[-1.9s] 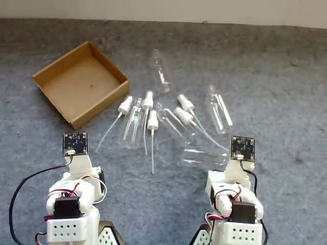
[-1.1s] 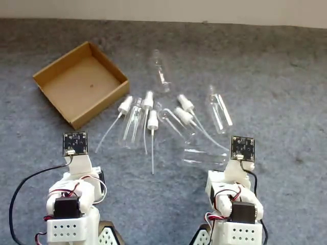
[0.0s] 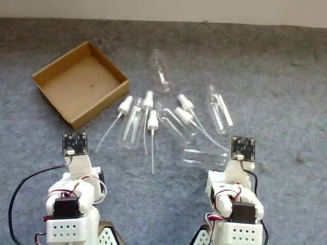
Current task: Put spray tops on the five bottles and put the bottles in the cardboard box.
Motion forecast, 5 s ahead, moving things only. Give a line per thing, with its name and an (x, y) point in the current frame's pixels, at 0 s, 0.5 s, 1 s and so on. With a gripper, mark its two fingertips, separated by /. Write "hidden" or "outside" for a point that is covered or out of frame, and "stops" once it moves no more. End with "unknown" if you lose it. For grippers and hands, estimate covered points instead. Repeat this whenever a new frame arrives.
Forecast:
left gripper: (92, 171)/(97, 172) (92, 171)/(97, 172) (92, 171)/(97, 172) (92, 171)/(97, 172) (92, 167)/(97, 168) (87, 151)/(91, 151) (68, 150)/(73, 151) (49, 152)/(53, 152) (49, 142)/(54, 143) (89, 133)/(101, 139) (107, 127)/(128, 135)

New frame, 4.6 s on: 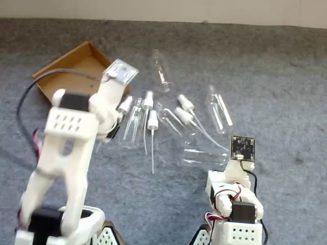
clear plastic bottle: (132, 125) (132, 125) (132, 125) (132, 124) (131, 124) (131, 125) (131, 130) (131, 135) (132, 138) (133, 140) (134, 142)
left gripper: (97, 132)/(111, 138) (110, 126)/(133, 134) (123, 120)/(155, 130) (123, 122)/(150, 130) (123, 124)/(145, 131) (123, 126)/(142, 133) (124, 131)/(144, 139) (124, 135)/(145, 145) (125, 138)/(147, 147) (126, 139)/(148, 147) (127, 140)/(149, 147)

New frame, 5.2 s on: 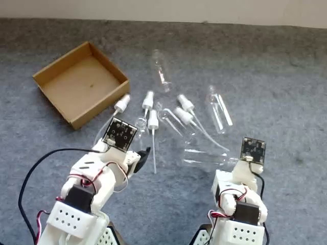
clear plastic bottle: (134, 142) (133, 142) (133, 142) (133, 142) (133, 142) (132, 142) (127, 139) (127, 139) (127, 139) (131, 142) (149, 152)
clear plastic bottle: (208, 158) (208, 164) (207, 198) (208, 187) stops
left gripper: (127, 141)/(149, 148) (127, 137)/(151, 143) (127, 137)/(151, 143) (127, 137)/(151, 143) (127, 137)/(151, 144) (126, 137)/(149, 144) (120, 136)/(143, 140) (120, 136)/(143, 140) (120, 136)/(143, 140) (124, 138)/(147, 143) (140, 144)/(162, 155)
right gripper: (229, 172)/(234, 173) (253, 144)/(257, 145) (252, 146)/(257, 146) (248, 146)/(277, 146) (226, 139)/(254, 135) (208, 118)/(233, 110) (187, 111)/(209, 101) (185, 109)/(203, 100) (187, 102)/(201, 95) (196, 81)/(207, 78) (214, 50)/(226, 49)

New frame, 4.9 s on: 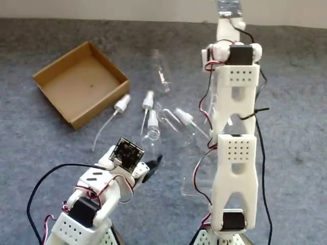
clear plastic bottle: (148, 152) (150, 152) (163, 164) (172, 174) (174, 177) (174, 177) (174, 177) (174, 177) (174, 177) (173, 175) (172, 175)
white spray top with tube: hidden (225, 46) (233, 70) (235, 88) (232, 99) (233, 105) (227, 107) (220, 108) (217, 108) (216, 110) (216, 102)
left gripper: (139, 144)/(162, 155) (142, 143)/(165, 155) (152, 153)/(177, 170) (160, 161)/(185, 181) (162, 163)/(187, 185) (162, 163)/(187, 185) (162, 163)/(187, 185) (162, 163)/(187, 185) (162, 163)/(187, 185) (160, 162)/(186, 182) (160, 161)/(185, 181)
right gripper: (212, 55)/(224, 53) (223, 33)/(237, 34) (229, 54)/(247, 55) (230, 70)/(250, 72) (229, 79)/(248, 84) (231, 88)/(251, 93) (223, 91)/(243, 95) (216, 94)/(236, 97) (212, 95)/(231, 97) (211, 97)/(229, 98) (211, 89)/(231, 90)

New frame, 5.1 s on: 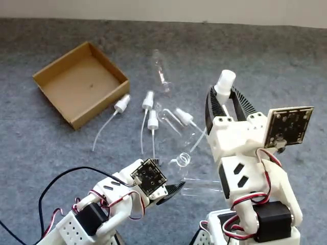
clear plastic bottle: (172, 175) (172, 175) (172, 175) (172, 175) (172, 174) (168, 167) (167, 164) stops
white spray top with tube: (217, 101) (212, 104) (209, 105) (205, 103) (203, 104) (198, 110) (183, 123) (183, 135) (181, 141) (178, 145) (175, 149)
left gripper: (160, 161)/(185, 181) (160, 161)/(185, 181) (160, 161)/(185, 181) (160, 161)/(185, 181) (159, 160)/(185, 180) (155, 155)/(182, 174) (154, 152)/(181, 170) stops
right gripper: (212, 87)/(232, 88) (208, 91)/(227, 91) (204, 92)/(223, 91) (200, 91)/(220, 90) (198, 92)/(217, 91) (194, 99)/(212, 97) (178, 114)/(196, 110) (179, 126)/(197, 123) (178, 134)/(196, 130) (176, 141)/(192, 136) (174, 146)/(190, 141)

